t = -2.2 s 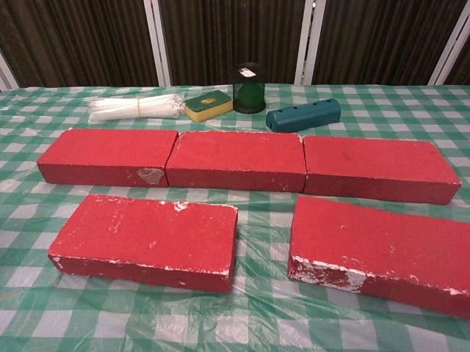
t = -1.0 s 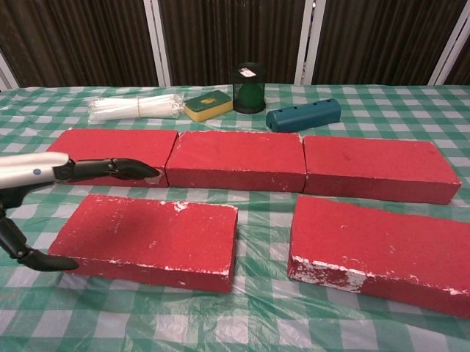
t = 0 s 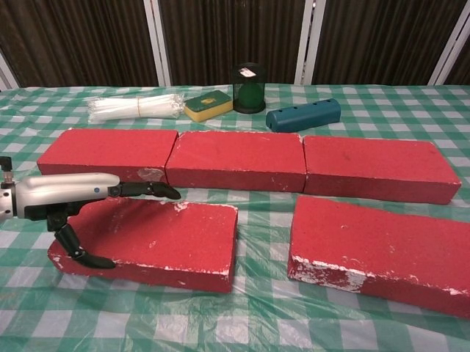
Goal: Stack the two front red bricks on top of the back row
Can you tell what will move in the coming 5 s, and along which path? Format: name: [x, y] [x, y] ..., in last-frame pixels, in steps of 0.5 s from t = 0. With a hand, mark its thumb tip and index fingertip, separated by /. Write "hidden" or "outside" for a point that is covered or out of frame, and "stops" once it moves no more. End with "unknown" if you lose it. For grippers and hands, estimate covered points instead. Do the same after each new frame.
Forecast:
red brick with small chips: [147, 242] [148, 242] [147, 239] [153, 193] [176, 127] [188, 117] [184, 131] [178, 137] stops
left robot hand: [115, 265]/[181, 197] [111, 265]/[174, 200] [111, 265]/[175, 197] [120, 218]/[180, 149] [150, 149]/[196, 87] [168, 135]/[204, 82] [164, 147]/[202, 97] [157, 151]/[196, 104] [156, 152]/[196, 106] [146, 143]/[191, 94] [56, 183]/[102, 110]

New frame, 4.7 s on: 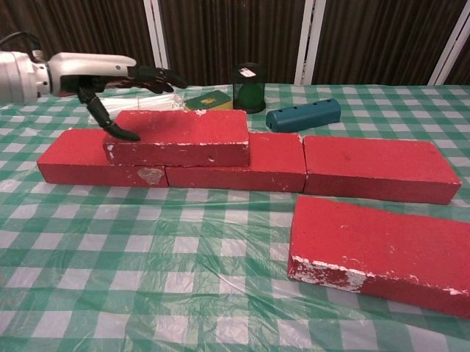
red brick with large white patch: [392, 255] [392, 255] [392, 255] [391, 253] [378, 132] [355, 98] [333, 123] [327, 137] [323, 139] [319, 142] [321, 143]
left robot hand: [140, 139]/[187, 86] [0, 213]/[46, 126] [0, 236]/[32, 140] [0, 248]/[28, 148] [0, 238]/[19, 137] [0, 246]/[29, 145] [0, 249]/[32, 149] [0, 252]/[35, 153] stops
right robot hand: outside [469, 277]/[421, 177] [422, 286]/[383, 192] [400, 283]/[369, 203] [389, 162]/[364, 82] [363, 116]/[343, 59] [341, 138]/[317, 90] [334, 151]/[308, 106] [330, 153]/[305, 108] [327, 156]/[301, 109] [328, 157]/[302, 102]

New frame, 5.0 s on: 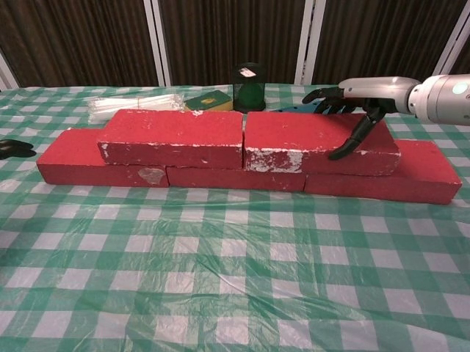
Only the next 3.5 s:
right robot hand: [328, 157]/[302, 102] [328, 159]/[303, 105] [339, 152]/[309, 96] [421, 145]/[389, 79] [438, 169]/[404, 104] [420, 180]/[386, 116] [422, 182]/[387, 117] outside

